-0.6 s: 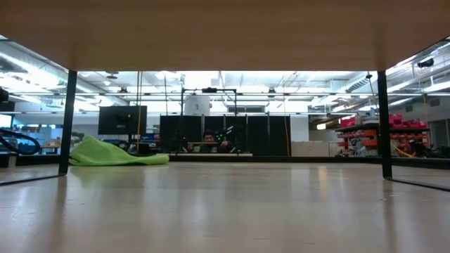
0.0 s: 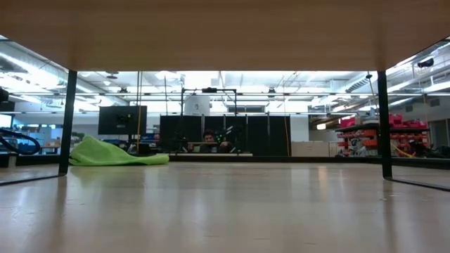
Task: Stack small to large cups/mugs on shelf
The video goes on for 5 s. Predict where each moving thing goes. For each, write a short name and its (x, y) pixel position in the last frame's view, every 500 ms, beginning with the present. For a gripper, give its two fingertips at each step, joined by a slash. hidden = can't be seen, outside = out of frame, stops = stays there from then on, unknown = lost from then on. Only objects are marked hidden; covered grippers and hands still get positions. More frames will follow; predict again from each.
left gripper: outside outside (89, 34)/(82, 16) (92, 35)/(85, 17) (111, 46)/(104, 28) (125, 58)/(118, 42) (123, 67)/(117, 54) (122, 77)/(116, 67) (121, 80)/(116, 72) stops
right gripper: outside outside outside outside outside (362, 36)/(369, 20) (352, 47)/(359, 32) (343, 58)/(349, 44) (339, 62)/(345, 49) stops

